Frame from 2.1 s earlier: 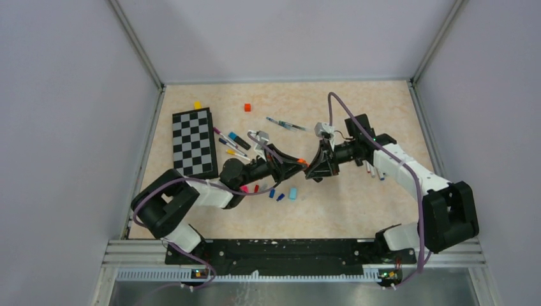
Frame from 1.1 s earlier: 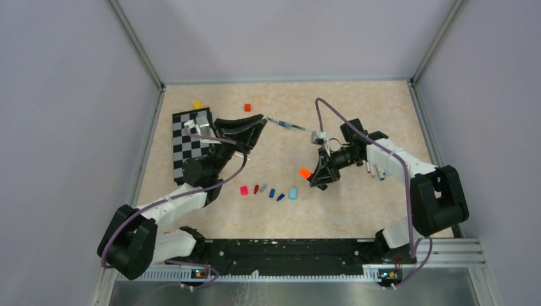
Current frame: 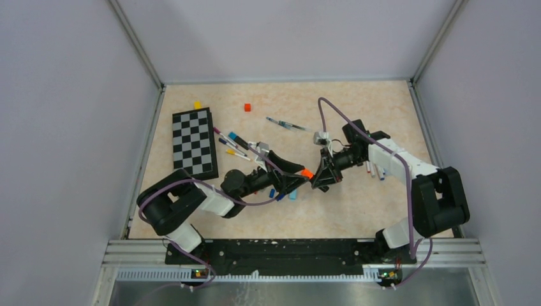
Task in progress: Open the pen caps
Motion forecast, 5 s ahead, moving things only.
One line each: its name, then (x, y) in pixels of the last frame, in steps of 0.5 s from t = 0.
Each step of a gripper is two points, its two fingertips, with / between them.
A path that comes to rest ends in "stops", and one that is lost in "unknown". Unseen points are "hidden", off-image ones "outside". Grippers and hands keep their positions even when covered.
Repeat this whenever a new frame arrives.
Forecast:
black highlighter with orange tip: (318, 183) (318, 183) (317, 182) (315, 179) (313, 176) (310, 176) (314, 182) (324, 169) (317, 160) (304, 158) (302, 158)
orange highlighter cap: (307, 174) (306, 173) (305, 173) (304, 170) (301, 166) (277, 134) (253, 118) (267, 145) hidden hidden hidden
robot's left gripper: (305, 167)/(309, 177) (305, 167)/(310, 176) (309, 173)/(312, 178) (311, 171)/(314, 175) (308, 166)/(308, 167) (296, 151)/(297, 152) (253, 108)/(254, 109) (282, 150)/(283, 150) (276, 158)/(278, 158) (270, 163)/(271, 163) (267, 163)/(272, 163)
robot's right gripper: (311, 185)/(311, 184) (310, 185)/(310, 184) (310, 184)/(310, 183) (310, 184)/(309, 183) (307, 180)/(307, 179) (300, 172)/(299, 171) (308, 188)/(308, 188) (325, 167)/(325, 166) (317, 163)/(318, 162) (296, 158)/(298, 158) (300, 157)/(304, 157)

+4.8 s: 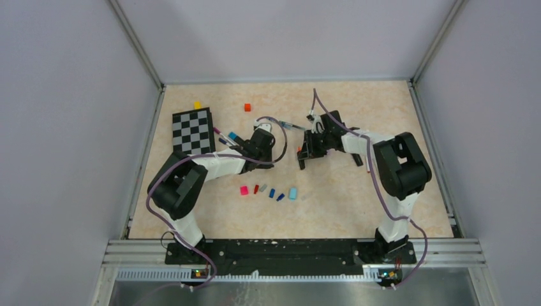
lilac highlighter body: hidden hidden (325, 140) (325, 140) (326, 140) (326, 140) (325, 136) (319, 138) (316, 142) (312, 147) (303, 162)
lilac highlighter cap: hidden hidden (328, 150) (329, 150) (330, 150) (330, 149) (330, 148) hidden hidden hidden (297, 170)
robot's left gripper: (268, 163)/(271, 163) (265, 163)/(274, 163) (257, 155)/(275, 157) (247, 164)/(268, 166) (250, 165)/(269, 167) (265, 162)/(280, 168) (298, 155)/(313, 161) (311, 145)/(329, 145) (317, 145)/(323, 145) (309, 153)/(311, 154) (299, 175)/(300, 176)
robot's right gripper: (299, 158)/(302, 158) (301, 156)/(306, 155) (311, 150)/(318, 145) (319, 138)/(328, 133) (321, 142)/(328, 139) (324, 142)/(326, 142) (321, 136)/(322, 136) (315, 135)/(317, 136) (314, 135)/(315, 136) (312, 144)/(315, 142) (324, 176)/(321, 157)

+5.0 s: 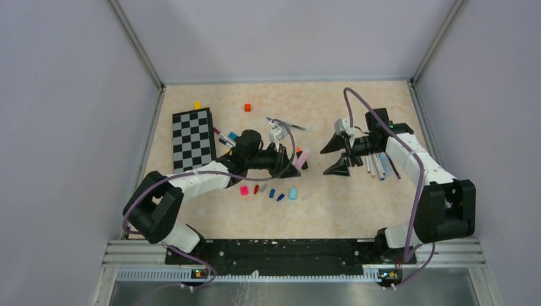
lilac highlighter body: (302, 161) (314, 177) (315, 177) (316, 174) (315, 175) (315, 175) (316, 173) (313, 167) stops
lilac highlighter cap: (297, 169) (304, 182) (305, 183) (306, 181) (306, 182) (306, 182) (306, 180) (301, 175) stops
robot's left gripper: (299, 172)/(300, 173) (305, 187)/(306, 189) (306, 188)/(306, 189) (306, 185)/(307, 186) (307, 185)/(308, 187) (307, 185)/(308, 187) (307, 184)/(308, 186) (284, 165)/(294, 183) (293, 167)/(301, 182) (301, 169)/(305, 178) (304, 173)/(304, 174)
robot's right gripper: (323, 172)/(320, 154) (325, 187)/(319, 168) (316, 189)/(310, 177) (315, 187)/(310, 178) (314, 186)/(310, 180) (312, 185)/(309, 179) (310, 180)/(309, 178) (309, 169)/(308, 168) stops

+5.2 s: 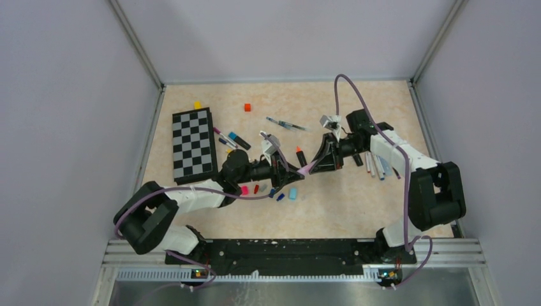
lilac highlighter body: (313, 164) (320, 155) (324, 148) (322, 144) (314, 152) (310, 156) stops
lilac highlighter cap: (301, 172) (282, 179) (275, 174) (272, 170) (272, 169) hidden hidden hidden hidden (279, 163) (279, 163)
robot's left gripper: (304, 174)/(304, 176) (285, 180)/(286, 182) (273, 173)/(275, 174) (272, 171)/(274, 172) (271, 171)/(274, 171) (271, 169)/(273, 169) (282, 157)/(285, 157) (278, 161)/(282, 162) (274, 157)/(283, 159) (248, 146)/(270, 148) (233, 157)/(253, 148)
robot's right gripper: (308, 171)/(308, 169) (320, 158)/(320, 156) (322, 153)/(324, 152) (317, 142)/(318, 142) (313, 145)/(316, 146) (309, 147)/(313, 147) (325, 138)/(329, 132) (325, 145)/(328, 139) stops

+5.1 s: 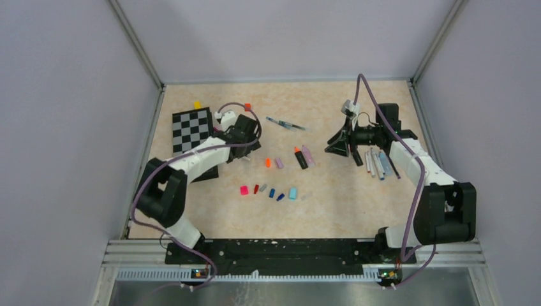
thin white pen: (240, 156) (240, 156) (240, 156) (242, 153) (244, 150) (246, 148) (272, 147) (304, 148) (307, 153) (308, 161) (306, 170)
yellow pen cap: hidden hidden hidden hidden hidden (245, 139) (273, 138) (306, 138) (309, 141) (307, 148) (303, 157)
robot's left gripper: (233, 156)/(252, 146) (236, 159)/(249, 153) (241, 159)/(248, 156) (240, 163)/(243, 161) (235, 167)/(235, 167) (242, 158)/(242, 158) (286, 165)/(286, 165) (303, 161)/(303, 161) (308, 162)/(308, 162) (287, 145)/(300, 159) (302, 154)/(307, 160)
robot's right gripper: (325, 149)/(327, 143) (325, 150)/(327, 144) (325, 152)/(327, 147) (325, 152)/(327, 146) (325, 152)/(327, 147) (324, 154)/(325, 149) (317, 160)/(318, 151) (306, 153)/(307, 147) (303, 152)/(303, 152) (301, 161)/(301, 161) (301, 173)/(300, 173)

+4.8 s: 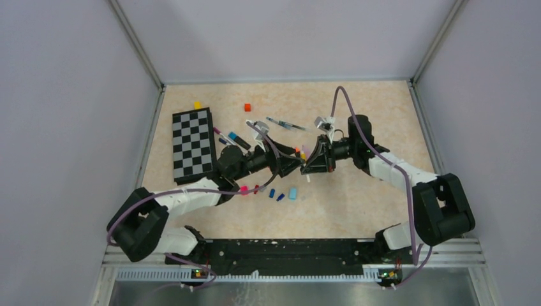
thin white pen: (306, 168) (306, 172) (306, 171) (304, 171) (301, 172) (322, 156) (322, 157) (317, 158) stops
yellow pen cap: (303, 156) (303, 160) (303, 160) (287, 140) (258, 107) (260, 146) hidden hidden hidden hidden hidden
robot's left gripper: (296, 150)/(304, 159) (305, 154)/(308, 159) (308, 158)/(309, 159) (300, 147)/(300, 147) (257, 100)/(257, 100) (261, 146)/(261, 146) (275, 159)/(275, 159) (286, 158)/(286, 158) (287, 160)/(288, 159) (283, 162)/(286, 161) (279, 160)/(285, 159)
robot's right gripper: (300, 170)/(300, 170) (301, 174)/(301, 174) (301, 174)/(301, 173) (295, 165)/(295, 165) (296, 173)/(296, 173) (319, 153)/(319, 153) (319, 156)/(319, 156) (316, 155)/(318, 155) (316, 155)/(319, 154) (317, 155)/(320, 154) (318, 151)/(321, 149)

